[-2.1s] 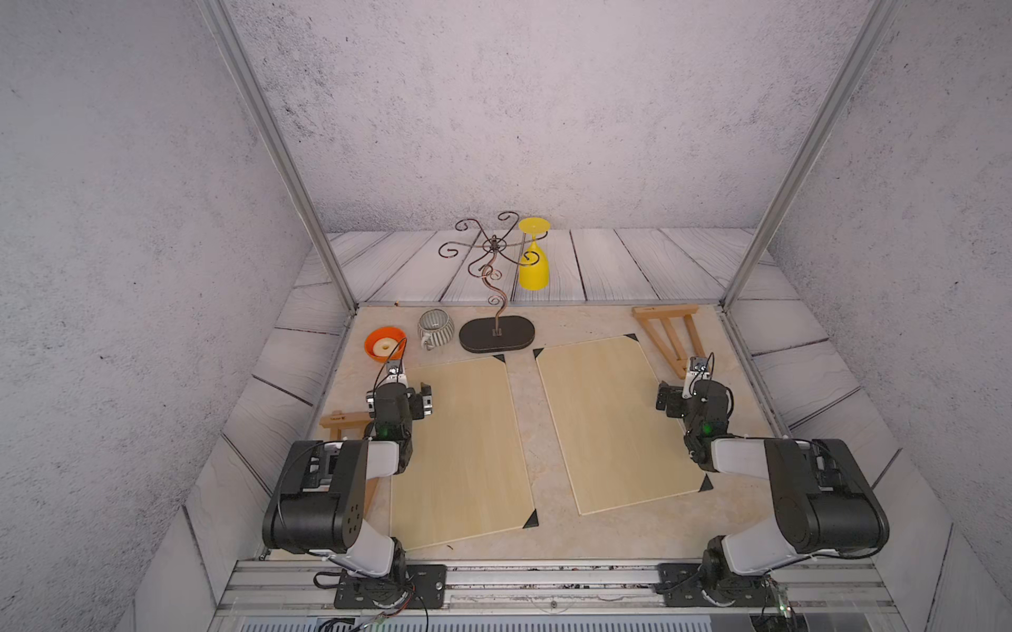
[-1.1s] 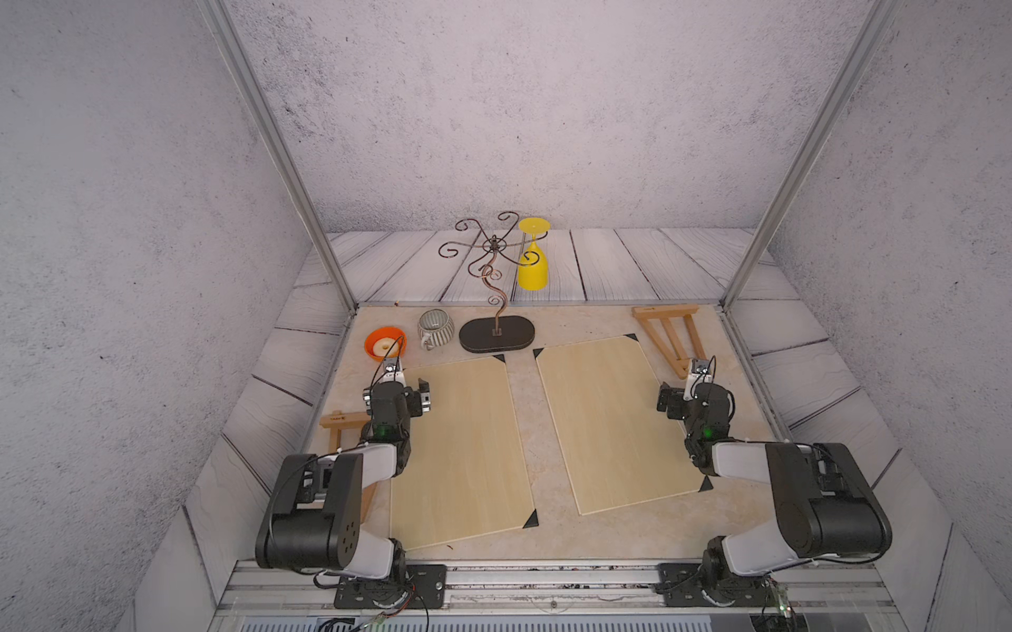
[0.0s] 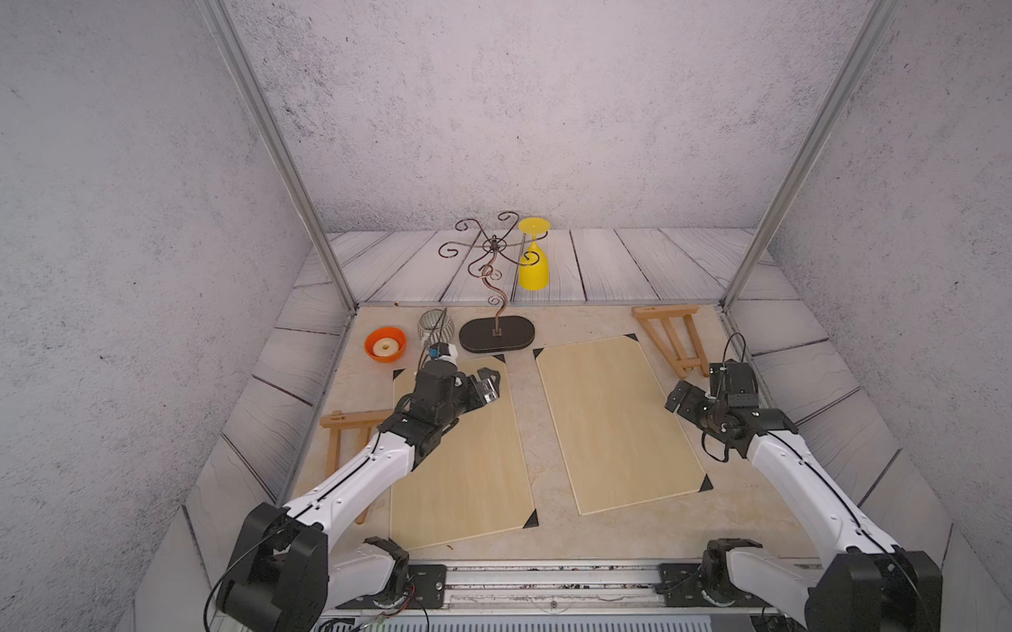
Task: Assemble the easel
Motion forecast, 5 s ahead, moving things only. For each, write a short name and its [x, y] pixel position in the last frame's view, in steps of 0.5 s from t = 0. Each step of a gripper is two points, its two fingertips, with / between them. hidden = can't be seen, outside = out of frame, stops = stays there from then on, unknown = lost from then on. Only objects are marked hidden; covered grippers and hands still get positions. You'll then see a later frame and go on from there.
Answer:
small wooden easel: [672, 335] [672, 335] [672, 335] [672, 335] [672, 335] [675, 339] [682, 344] [687, 345] stops
robot's left gripper: [466, 387]/[498, 375] [519, 401]/[551, 395] [532, 397]/[563, 392] [533, 397]/[566, 391] [535, 397]/[568, 391] [535, 397]/[568, 392] [535, 395]/[568, 390] [537, 379]/[571, 382] [555, 394]/[589, 412] [604, 397]/[633, 422] [630, 384]/[653, 406]
robot's right gripper: [672, 397]/[710, 420] [670, 361]/[707, 381] [654, 340]/[688, 348] [651, 346]/[680, 349] [650, 352]/[674, 353] [655, 355]/[666, 356] [655, 361]/[662, 362] [661, 347]/[668, 351] [661, 342]/[663, 349] [665, 335]/[663, 343] [677, 333]/[673, 341]

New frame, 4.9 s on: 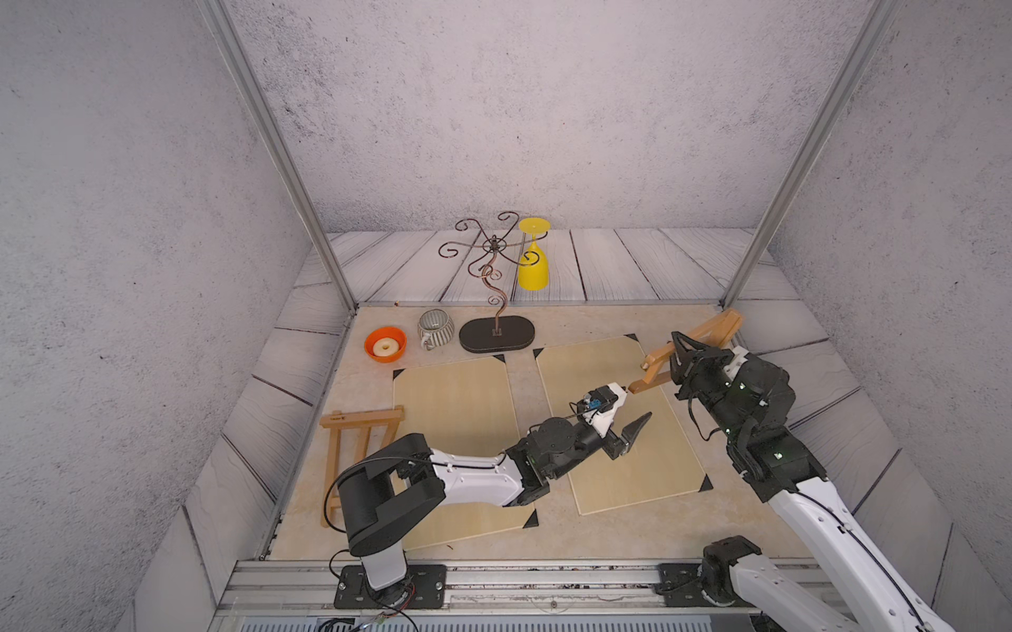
small wooden easel: [691, 348] [694, 348] [696, 348] [673, 351] [650, 354] [602, 364] [549, 386] [548, 400] [551, 404] [557, 408] [565, 413]
robot's left gripper: [626, 389]/[650, 413] [646, 377]/[661, 391] [649, 377]/[656, 384] [654, 370]/[662, 378] [649, 371]/[656, 377] [562, 348]/[568, 352] [524, 369]/[530, 373] [527, 379]/[533, 383] [532, 376]/[538, 379] [509, 362]/[532, 373] [502, 380]/[532, 395]
robot's right gripper: [675, 333]/[672, 341] [678, 334]/[674, 341] [681, 333]/[676, 341] [684, 333]/[678, 340] [687, 325]/[674, 346] [641, 297]/[649, 326] [571, 376]/[602, 360] [559, 379]/[584, 357] [561, 378]/[567, 372] [565, 387]/[571, 380] [576, 386]/[583, 380]

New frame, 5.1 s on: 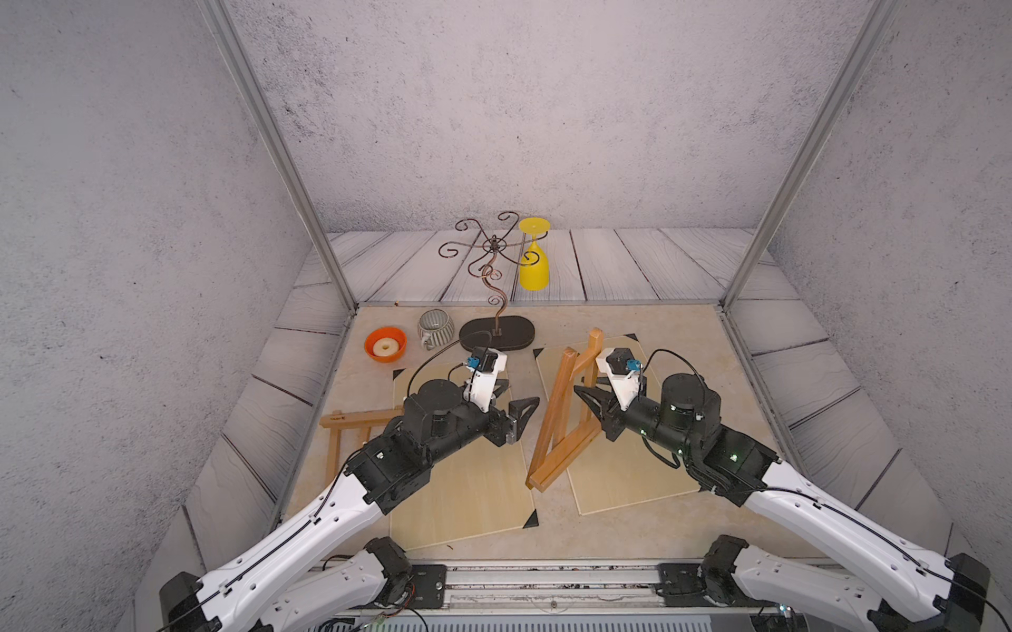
small wooden easel: [566, 414] [566, 422] [572, 426] [577, 430] [568, 436] [578, 405] [599, 354] [622, 347] [624, 343] [618, 348] [614, 351]
robot's left gripper: [509, 383]/[538, 400] [539, 390]/[561, 413] [538, 390]/[558, 417] [549, 396]/[564, 424] [558, 390]/[574, 416] [522, 380]/[545, 399] [521, 403]/[543, 423] [543, 402]/[564, 421] [562, 392]/[580, 414] [556, 379]/[576, 396] [535, 365]/[556, 377]
robot's right gripper: [575, 387]/[582, 381] [572, 393]/[578, 387] [574, 395]/[580, 388] [574, 402]/[579, 394] [567, 405]/[572, 397] [588, 389]/[595, 383] [620, 349]/[630, 348] [639, 349]/[647, 351] [636, 346]/[642, 350] [628, 352]/[633, 356] [625, 358]/[630, 362]

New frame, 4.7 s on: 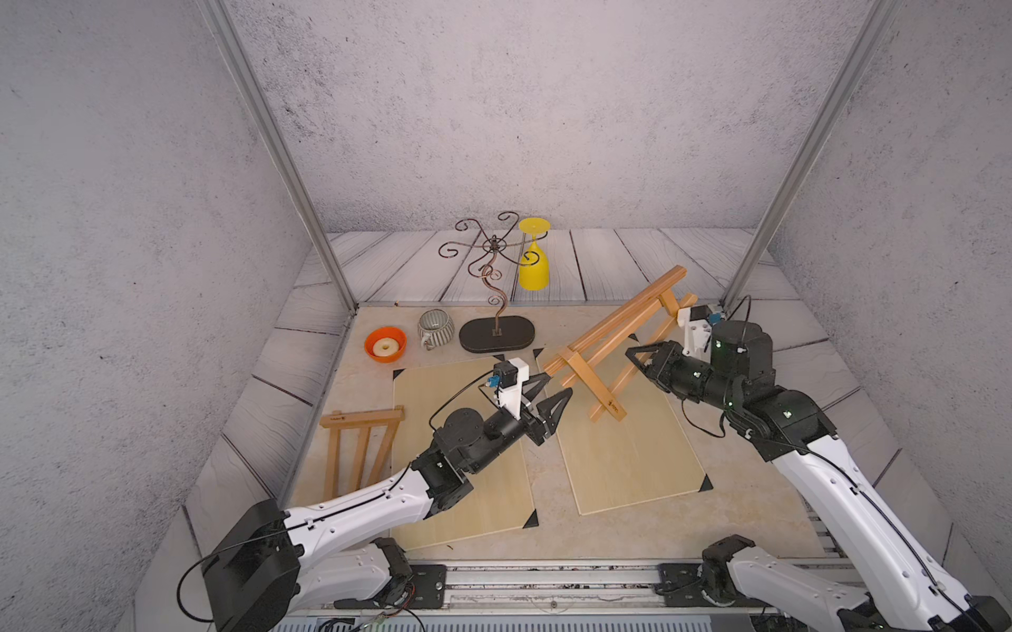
small wooden easel: [617, 348] [613, 353] [609, 359] [603, 362] [598, 359] [565, 364] [546, 367] [556, 365] [583, 359] [576, 350] [562, 346]
plywood board with black corners: [615, 420] [615, 420] [615, 420] [615, 420] [615, 420] [615, 420] [615, 420] [623, 418] [648, 412] [658, 411] [658, 411]
robot's left gripper: [549, 373]/[570, 388] [530, 358]/[551, 368] [525, 340]/[546, 349] [515, 341]/[538, 349] [494, 353]/[519, 358] [444, 376]/[471, 373] [446, 382]/[473, 379] [448, 383]/[475, 379] [455, 381]/[481, 377] stops
robot's right gripper: [628, 352]/[633, 356] [623, 362]/[627, 367] [619, 367]/[623, 371] [614, 370]/[619, 373] [620, 364]/[627, 367] [579, 371]/[587, 370] [564, 362]/[572, 361] [569, 363]/[577, 362] [613, 357]/[621, 356] [594, 341]/[602, 341] [584, 345]/[591, 345]

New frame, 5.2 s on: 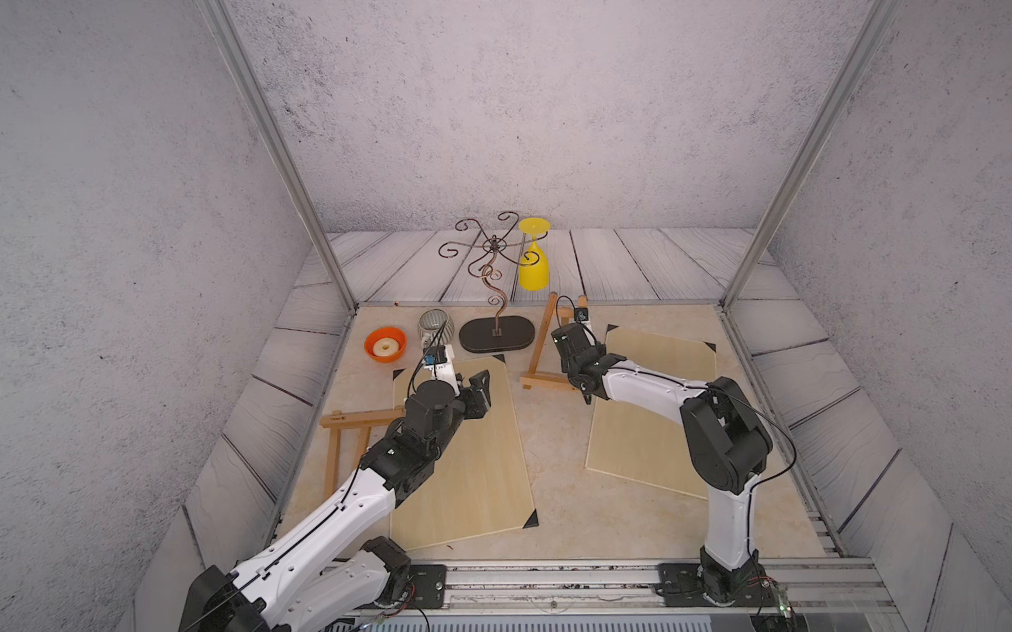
robot's left gripper: [461, 376]/[487, 372] [462, 375]/[488, 372] [465, 375]/[491, 372] [477, 373]/[502, 372] [522, 377]/[548, 378] [580, 408]/[607, 414] [581, 430]/[608, 435] [586, 438]/[613, 442] [571, 431]/[598, 433] [564, 421]/[591, 423] [571, 420]/[598, 420]
robot's right gripper: [582, 346]/[589, 346] [575, 342]/[582, 341] [568, 343]/[587, 342] [590, 339]/[624, 340] [665, 383]/[708, 400] [718, 441]/[753, 478] [707, 448]/[737, 485] [694, 453]/[723, 490] [678, 461]/[705, 499] [688, 440]/[713, 477] [681, 436]/[707, 470]

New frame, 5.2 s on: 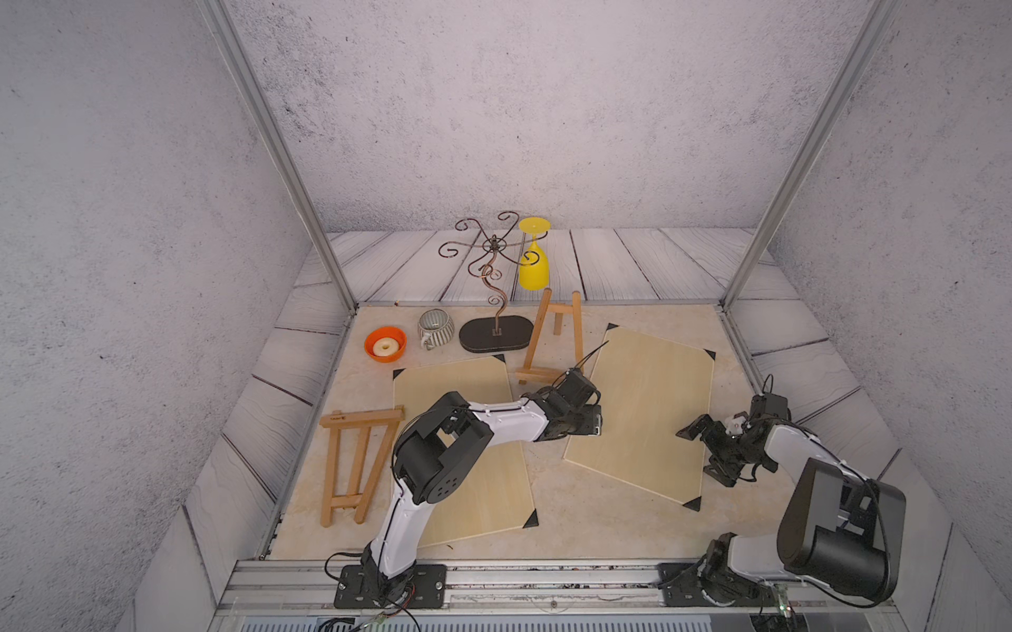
plywood board with black corners: [647, 412] [647, 415] [645, 415] [641, 410] [639, 401] [648, 401] [658, 401] [665, 399] [678, 401] [699, 401] [713, 397]
robot's left gripper: [577, 422]/[603, 422] [577, 420]/[602, 421] [572, 415]/[597, 416] [568, 413]/[593, 414] [566, 412]/[592, 413] [575, 418]/[599, 419] [585, 423]/[609, 424] [589, 429]/[613, 430] [592, 436]/[615, 438] [594, 404]/[619, 409] [559, 382]/[586, 389]
robot's right gripper: [677, 436]/[702, 470] [671, 448]/[694, 483] [665, 442]/[687, 476] [662, 438]/[682, 470] [666, 423]/[683, 454] [657, 423]/[671, 452] [673, 421]/[687, 441] [691, 426]/[696, 431] [705, 425]/[708, 428] [729, 426]/[733, 429] [742, 411]/[745, 414]

